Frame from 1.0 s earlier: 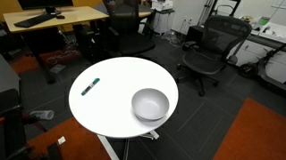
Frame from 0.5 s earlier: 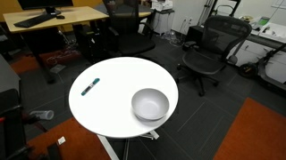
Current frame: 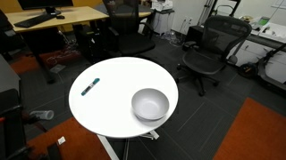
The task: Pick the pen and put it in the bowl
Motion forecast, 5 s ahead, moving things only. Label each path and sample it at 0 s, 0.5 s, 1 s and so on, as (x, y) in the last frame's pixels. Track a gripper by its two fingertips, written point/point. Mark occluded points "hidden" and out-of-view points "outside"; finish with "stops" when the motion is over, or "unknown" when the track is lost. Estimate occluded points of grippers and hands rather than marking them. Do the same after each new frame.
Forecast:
gripper: (21, 42)/(14, 36) (47, 41)/(38, 37) (66, 45)/(53, 42) (78, 56)/(64, 52) (83, 66)/(70, 62) (90, 75)/(77, 71) (95, 79)/(82, 74) (96, 82)/(84, 77) (98, 84)/(86, 80) (99, 86)/(86, 82) (96, 87)/(90, 85)

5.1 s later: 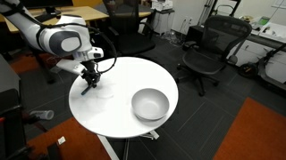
teal marker pen: (91, 87) (92, 86) (104, 79) (116, 73) (128, 67) (133, 71) (138, 75) (143, 82) (148, 89) (152, 94) (153, 101)
gripper: (95, 86)/(91, 85) (95, 85)/(93, 84) (104, 73)/(102, 72) (117, 66)/(115, 65) (133, 68)/(132, 66) (143, 74)/(141, 72) (141, 77)/(140, 75) (143, 87)/(142, 85) (151, 91)/(150, 88) (156, 95)/(154, 92) (159, 97)/(156, 91)

